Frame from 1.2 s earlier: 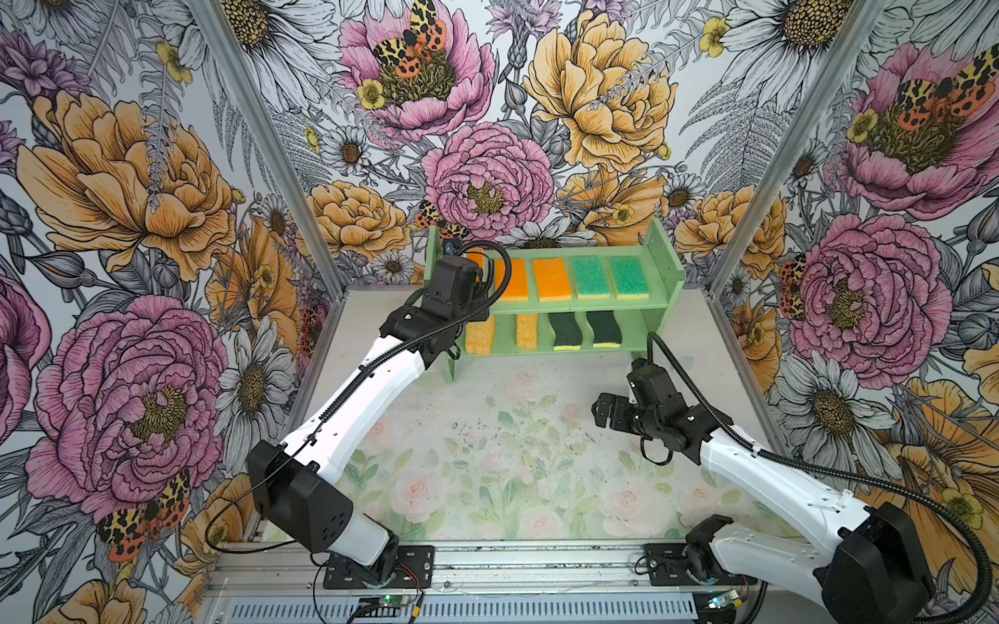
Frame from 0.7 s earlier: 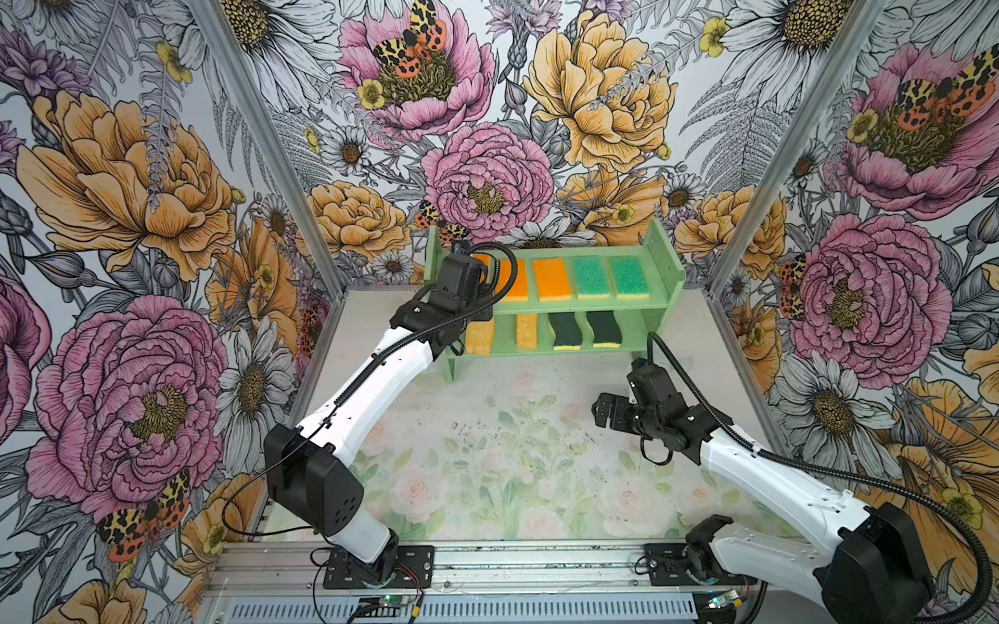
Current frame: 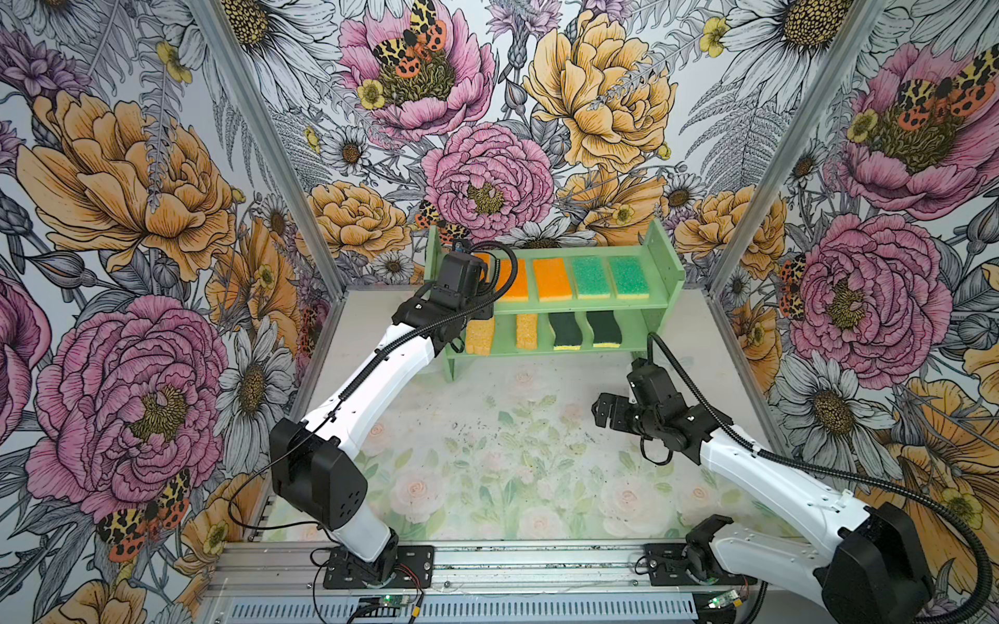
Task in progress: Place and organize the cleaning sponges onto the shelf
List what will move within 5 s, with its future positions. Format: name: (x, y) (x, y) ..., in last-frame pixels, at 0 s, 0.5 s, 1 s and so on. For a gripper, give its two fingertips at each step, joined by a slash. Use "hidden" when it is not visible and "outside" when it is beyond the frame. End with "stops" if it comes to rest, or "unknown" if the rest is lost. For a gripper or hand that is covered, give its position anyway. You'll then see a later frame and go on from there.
robot's left gripper: (457, 292)/(486, 292) (454, 291)/(486, 292) (454, 291)/(487, 291) (450, 285)/(484, 285) (460, 286)/(500, 288) (458, 307)/(502, 313) (465, 327)/(507, 336) (466, 345)/(506, 352) (453, 366)/(492, 371) (431, 370)/(472, 373) (400, 368)/(442, 366)
robot's right gripper: (593, 408)/(631, 416) (594, 408)/(631, 416) (594, 408)/(631, 417) (593, 408)/(630, 417) (592, 409)/(630, 417) (592, 410)/(629, 419) (591, 409)/(628, 418) (591, 409)/(627, 418) (591, 408)/(628, 412) (604, 390)/(644, 386) (632, 379)/(676, 375)

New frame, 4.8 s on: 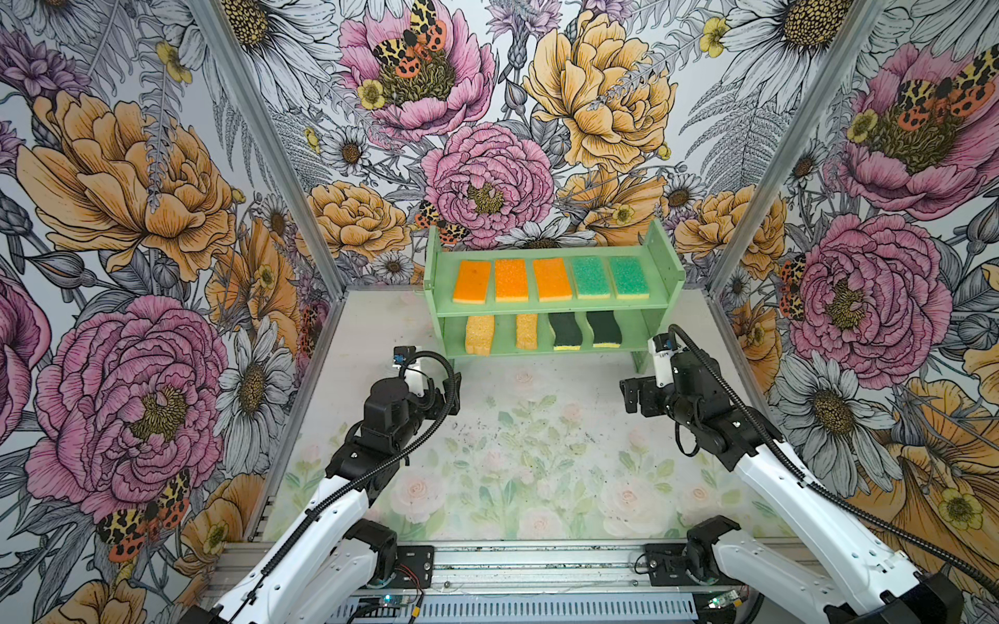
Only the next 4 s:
robot's left gripper: (418, 374)/(459, 375) (367, 364)/(411, 358) (368, 367)/(411, 364) (370, 367)/(410, 364) (376, 367)/(414, 366) (384, 359)/(422, 359) stops
robot's right gripper: (622, 383)/(664, 377) (641, 372)/(686, 367) (655, 361)/(700, 361) (653, 372)/(693, 375) (645, 366)/(683, 367) stops

